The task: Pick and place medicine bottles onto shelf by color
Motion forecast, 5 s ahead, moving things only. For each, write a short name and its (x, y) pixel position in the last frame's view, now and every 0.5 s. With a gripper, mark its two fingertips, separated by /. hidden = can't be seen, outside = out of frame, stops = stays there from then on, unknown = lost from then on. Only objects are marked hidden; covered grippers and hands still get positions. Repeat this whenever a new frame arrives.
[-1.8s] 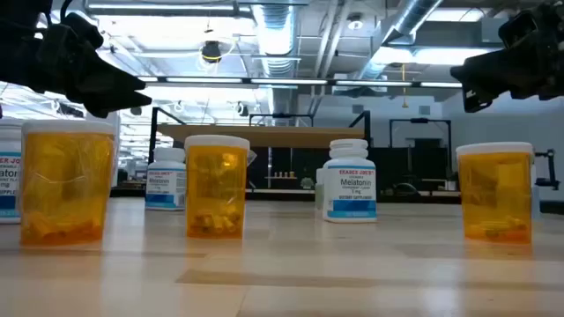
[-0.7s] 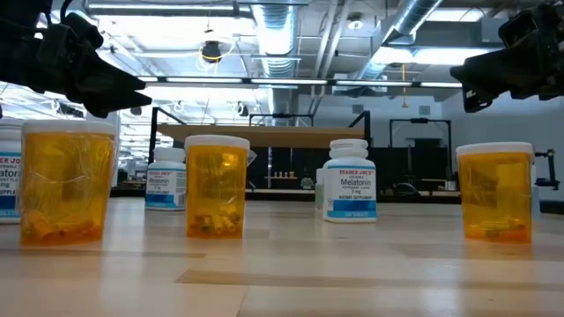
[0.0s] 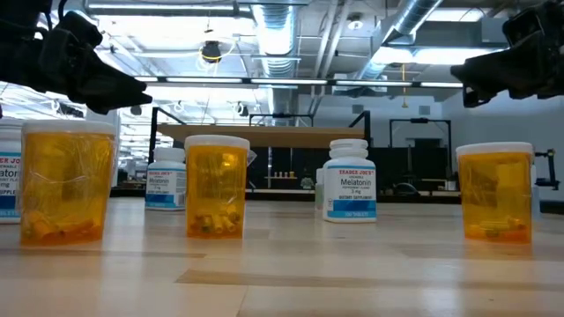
robot's right gripper: (466, 61)/(452, 69) (459, 4)/(450, 15) (434, 26)/(431, 34) (418, 22)/(415, 28) (406, 3)/(400, 18) (490, 58)/(480, 81) (541, 104)/(498, 118) (553, 110)/(515, 119) (535, 147)/(502, 150) (534, 175)/(501, 173) (530, 186)/(509, 183)

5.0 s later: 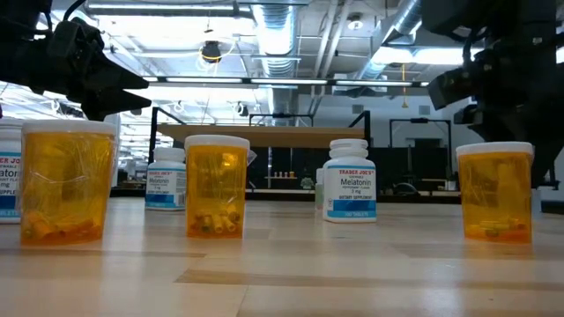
small white bottle: (529, 191) (419, 120) (309, 48) (318, 80) (327, 112) (328, 121) stops
robot's right gripper: (530, 186)/(509, 183) (440, 104)/(427, 110) (318, 39)/(316, 40) (318, 95)/(318, 95) (331, 110)/(330, 112) (332, 113)/(331, 116) (328, 112)/(328, 115) (337, 103)/(336, 105) outside/(351, 16) outside outside

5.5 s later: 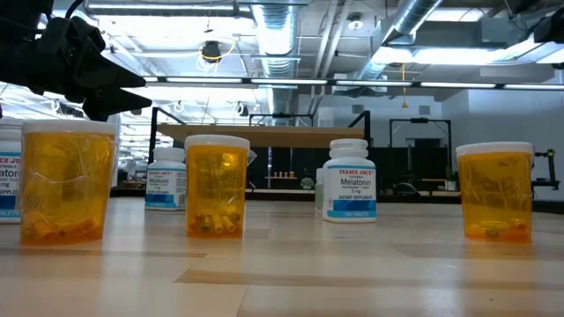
small white bottle: hidden hidden hidden hidden hidden hidden hidden (460, 80) (353, 88) (337, 106) (335, 114)
robot's right gripper: outside outside outside outside outside outside outside (438, 56)/(427, 60) (349, 77)/(347, 78) (337, 100)/(336, 101) (335, 108)/(334, 110)

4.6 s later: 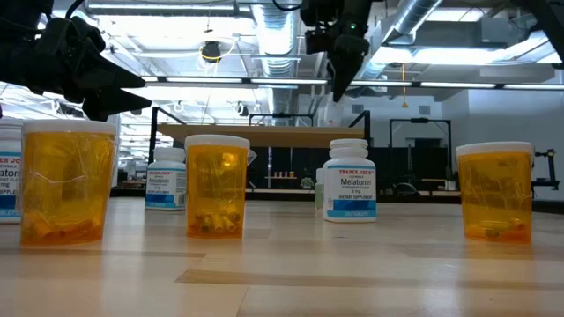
small white bottle: (325, 189) (325, 189) (325, 189) (325, 189) (325, 189) (324, 189) (324, 189) (315, 153) (304, 108) (294, 63) (301, 75)
robot's right gripper: (334, 100)/(332, 102) (334, 108)/(333, 110) (321, 84)/(321, 87) (343, 63)/(336, 73) (353, 80)/(349, 91) (333, 152)/(330, 154) (320, 162)/(319, 163) (323, 185)/(320, 183) (326, 179)/(325, 179) (302, 59)/(298, 63) (304, 52)/(305, 53)

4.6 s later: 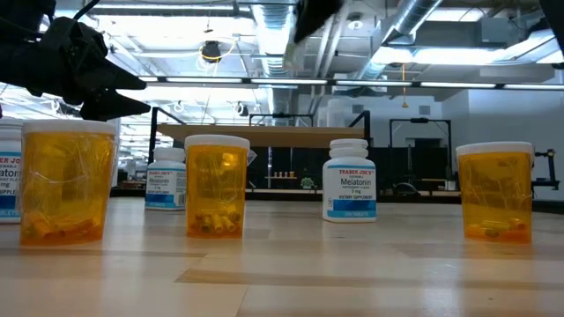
small white bottle: (292, 54) (303, 81) (315, 108) hidden hidden hidden hidden hidden hidden hidden hidden
robot's right gripper: (294, 40)/(291, 44) (307, 64)/(308, 65) (313, 105)/(314, 106) (323, 113)/(324, 115) (323, 116)/(323, 118) (320, 118)/(320, 120) (320, 118)/(321, 120) (318, 108)/(319, 111) (341, 80)/(342, 87) (353, 100)/(354, 105) (347, 103)/(347, 106)

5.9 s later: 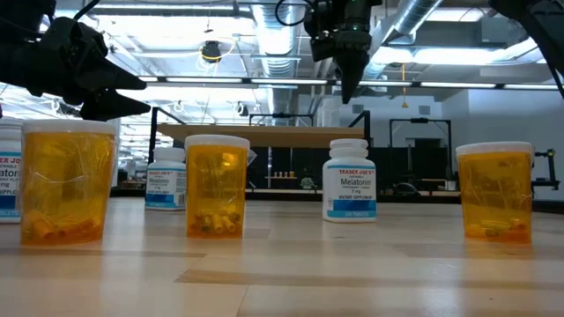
white melatonin bottle with blue label: (167, 180) (167, 180) (167, 180) (167, 180) (167, 180) (167, 180) (167, 180) (168, 175) (179, 152) (201, 117) (223, 83)
robot's left gripper: (149, 110)/(145, 90) (150, 110)/(144, 90) (142, 94)/(136, 73) (164, 116)/(150, 113) (181, 144)/(156, 150) (182, 157)/(158, 160) (182, 166)/(158, 167) (181, 165)/(167, 166) (196, 126)/(184, 123) (235, 48)/(230, 45) (224, 75)/(223, 74)
robot's right gripper: (348, 100)/(347, 103) (374, 49)/(372, 55) (460, 3)/(451, 17) outside outside outside outside outside outside outside outside

